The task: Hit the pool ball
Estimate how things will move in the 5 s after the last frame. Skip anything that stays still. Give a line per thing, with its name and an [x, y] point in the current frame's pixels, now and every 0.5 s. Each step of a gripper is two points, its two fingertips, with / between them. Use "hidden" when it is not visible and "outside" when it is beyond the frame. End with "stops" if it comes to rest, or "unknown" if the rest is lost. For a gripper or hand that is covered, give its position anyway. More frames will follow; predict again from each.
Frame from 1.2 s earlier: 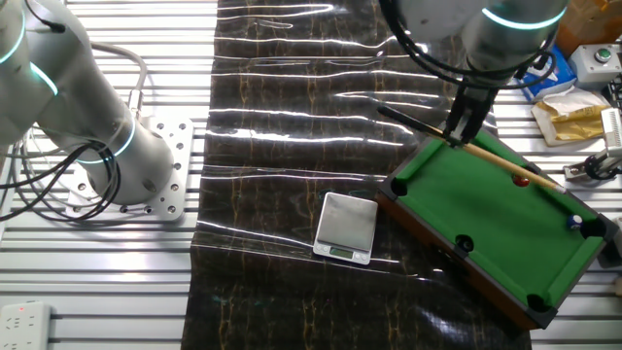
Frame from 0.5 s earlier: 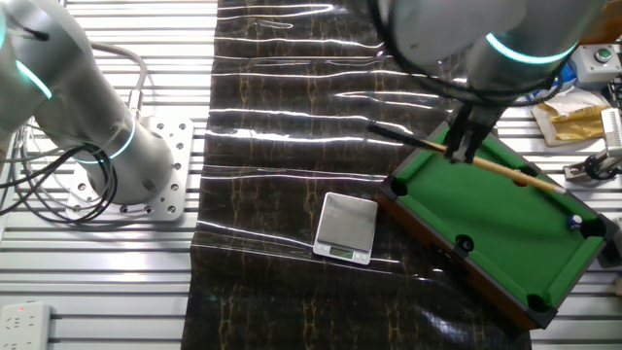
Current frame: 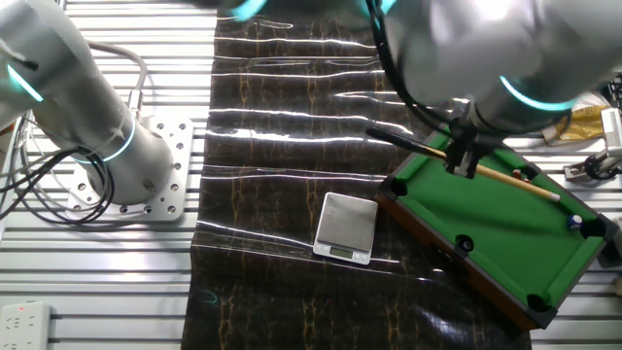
wooden cue stick with black handle: [462, 164] [459, 171] [461, 181] [464, 189] [472, 191] [472, 186] [473, 181] [488, 183] [492, 185] [495, 189] [492, 190]
gripper: [448, 164]/[450, 157] [444, 170]/[446, 164] [444, 182]/[446, 175] [450, 188]/[452, 181] [458, 189]/[461, 182] [457, 185]/[460, 178] [459, 181]/[461, 174] [476, 183]/[478, 176] [478, 183]/[480, 176] [482, 185]/[485, 179] [479, 180]/[485, 177]

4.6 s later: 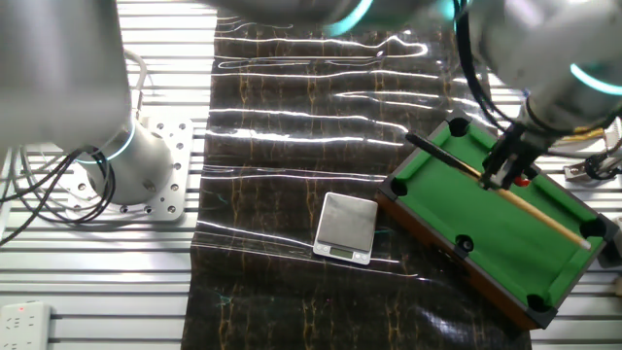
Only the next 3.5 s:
wooden cue stick with black handle: [496, 190] [491, 191] [470, 189] [447, 165] [443, 169] [438, 172] stops
gripper: [481, 185]/[485, 179] [479, 178]/[485, 176] [464, 169]/[472, 170] [449, 157]/[457, 161] [445, 153]/[451, 157] [443, 164]/[448, 169] stops

